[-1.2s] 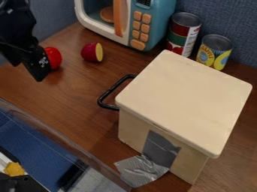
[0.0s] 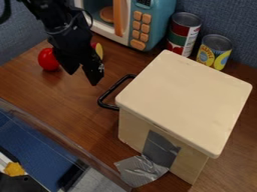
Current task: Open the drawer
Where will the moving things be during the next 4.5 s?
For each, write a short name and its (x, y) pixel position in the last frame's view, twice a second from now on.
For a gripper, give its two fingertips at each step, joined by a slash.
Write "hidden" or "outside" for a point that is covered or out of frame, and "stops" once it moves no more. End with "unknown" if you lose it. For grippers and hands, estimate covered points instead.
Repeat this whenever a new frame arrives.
wooden drawer with red front and black handle: (173, 114) (173, 114) (173, 114) (173, 114) (172, 114) (167, 112) (146, 100) (134, 94) (130, 92) (130, 92)
black robot gripper: (71, 74)/(94, 85) (80, 80)/(102, 90) (90, 85)/(110, 94) (99, 90)/(118, 99) (102, 93)/(115, 99) (98, 92)/(105, 95) (78, 75)/(85, 78) (64, 70)/(71, 73) (59, 69)/(65, 72) (57, 61)/(75, 69)

